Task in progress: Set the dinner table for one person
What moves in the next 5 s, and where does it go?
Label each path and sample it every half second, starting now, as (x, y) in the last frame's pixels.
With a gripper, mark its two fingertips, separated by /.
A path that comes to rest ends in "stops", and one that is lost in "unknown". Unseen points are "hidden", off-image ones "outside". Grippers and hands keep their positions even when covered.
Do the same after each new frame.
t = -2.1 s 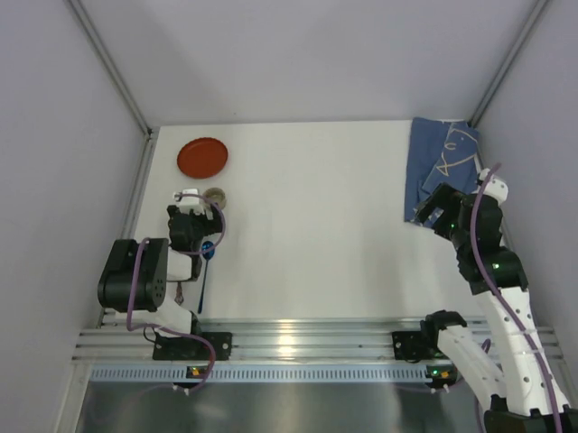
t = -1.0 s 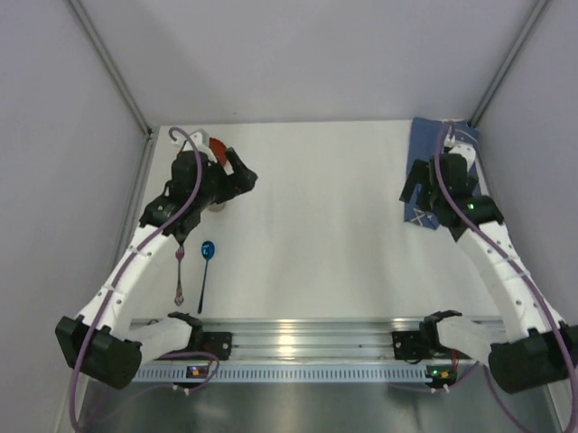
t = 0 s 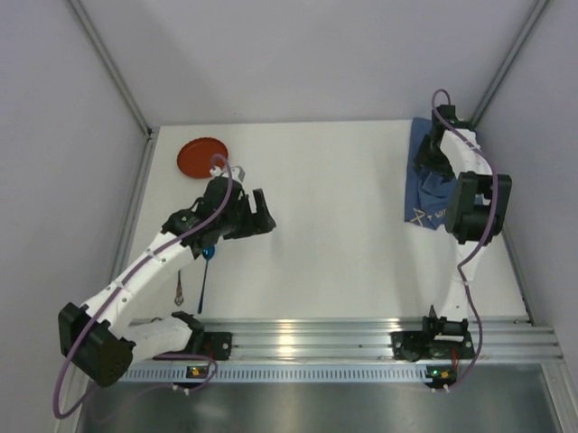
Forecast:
blue cloth placemat: (441, 172) (441, 172) (441, 174) (390, 203) (331, 236) (314, 246) (324, 252) (339, 258) stops
robot's left gripper: (248, 229)/(274, 224) (253, 232)/(279, 229) (258, 231)/(283, 229) (260, 219)/(284, 215) (235, 214)/(261, 205) (232, 243)/(257, 235) (249, 256)/(273, 252) (263, 252)/(284, 251) (235, 211)/(257, 203) (242, 226)/(262, 218) (257, 217)/(257, 217)
robot's right gripper: (420, 174)/(441, 182) (428, 180)/(439, 184) (435, 184)/(435, 185) (391, 173)/(391, 174) (267, 218)/(295, 211) (329, 223)/(336, 224) (355, 245)/(355, 245) (382, 281)/(382, 281) (388, 272)/(388, 272) stops

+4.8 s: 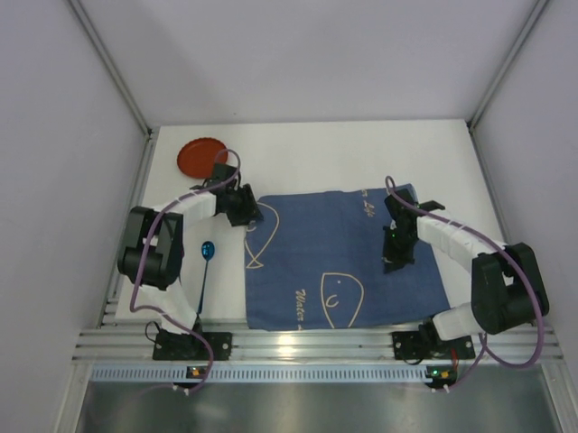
blue cloth placemat: (341, 259) (337, 257) (333, 255) stops
small beige cup: hidden hidden hidden hidden (214, 199) (218, 199) (254, 179) (310, 183) (346, 203) (380, 202) (378, 202)
robot's left gripper: (251, 222)/(263, 217) (246, 198)/(256, 195) (226, 216)/(253, 207) (223, 207)/(251, 198) (196, 205)/(220, 192) (207, 208)/(210, 206) (230, 182)/(230, 182) (329, 205)/(329, 205) (333, 209)/(349, 212) (263, 188)/(295, 185) (217, 179)/(246, 169)
robot's right gripper: (386, 270)/(386, 270) (385, 273)/(385, 273) (383, 275)/(383, 275) (366, 262)/(390, 266) (364, 249)/(393, 254) (366, 253)/(396, 257) (356, 228)/(383, 232) (341, 203)/(361, 205) (361, 224)/(366, 224) (389, 209)/(392, 209) (385, 207)/(389, 208)

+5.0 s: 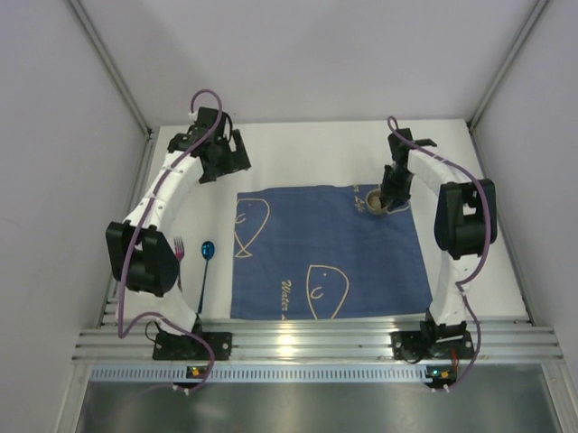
red plate: hidden (202, 158) (202, 158) (207, 157) (226, 158) (294, 177) (325, 223) (330, 254) stops
robot's left gripper: (216, 178)/(245, 168) (190, 180)/(214, 166) (188, 192)/(205, 175) (189, 183)/(201, 169) (201, 172)/(201, 172) (252, 158)/(252, 158) (298, 240)/(298, 240) (279, 240)/(305, 238) (195, 255)/(214, 240) (199, 287)/(212, 272) (203, 274)/(210, 267)
robot's right gripper: (383, 206)/(391, 208) (379, 200)/(397, 205) (384, 210)/(407, 219) (386, 232)/(409, 241) (389, 239)/(412, 248) (391, 243)/(417, 253) (398, 274)/(425, 285) (398, 285)/(426, 296) (394, 288)/(422, 299) (391, 281)/(419, 292) (389, 275)/(416, 286)

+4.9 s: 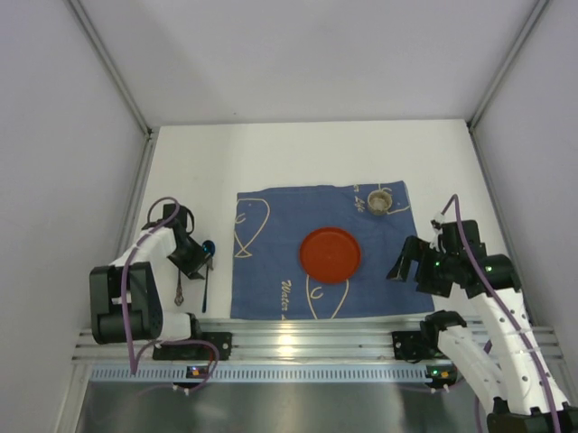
blue metallic spoon: (207, 272) (208, 268) (206, 251) (207, 235) (212, 209) (277, 204) (359, 241) (386, 256) (392, 259) stops
robot's left gripper: (203, 277)/(211, 269) (205, 263)/(209, 260) (203, 242)/(207, 240) (204, 227)/(204, 227) (204, 212)/(204, 212) (272, 179)/(272, 179) (369, 227)/(369, 227) (383, 244)/(383, 244) (373, 232)/(389, 231) (191, 239)/(208, 231) (169, 254)/(183, 247)
robot's right gripper: (389, 276)/(417, 287) (387, 270)/(415, 281) (385, 266)/(412, 277) (384, 262)/(411, 274) (385, 261)/(412, 272) (390, 268)/(419, 281) (406, 265)/(437, 279) (408, 269)/(439, 280) (404, 274)/(435, 286) (396, 279)/(427, 291) (393, 275)/(423, 287)

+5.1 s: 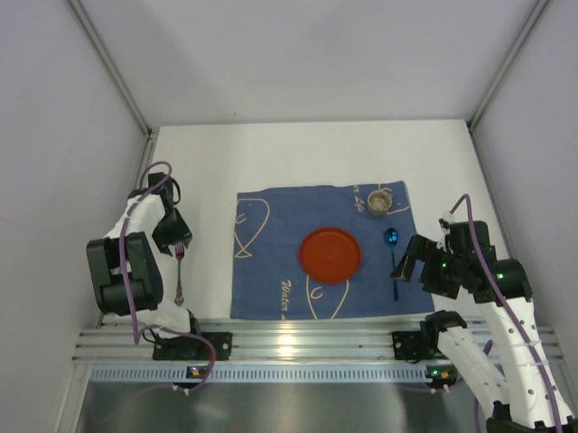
iridescent purple fork: (179, 270) (179, 270) (177, 266) (192, 257) (241, 244) (268, 248) (273, 256) stops
robot's left gripper: (172, 254)/(185, 247) (175, 248)/(189, 243) (182, 244)/(183, 244) (185, 223)/(185, 223) (255, 203)/(255, 203) (261, 225)/(261, 225) (253, 238)/(277, 230) (220, 199)/(251, 198) (198, 225)/(226, 226) (193, 213)/(220, 211) (193, 209)/(221, 208)
robot's right gripper: (393, 275)/(423, 287) (391, 280)/(422, 292) (390, 276)/(420, 289) (388, 270)/(418, 282) (389, 271)/(419, 283) (393, 283)/(424, 295) (393, 284)/(424, 297) (397, 262)/(428, 271) (405, 252)/(435, 259) (397, 233)/(427, 235) (408, 187)/(448, 176)

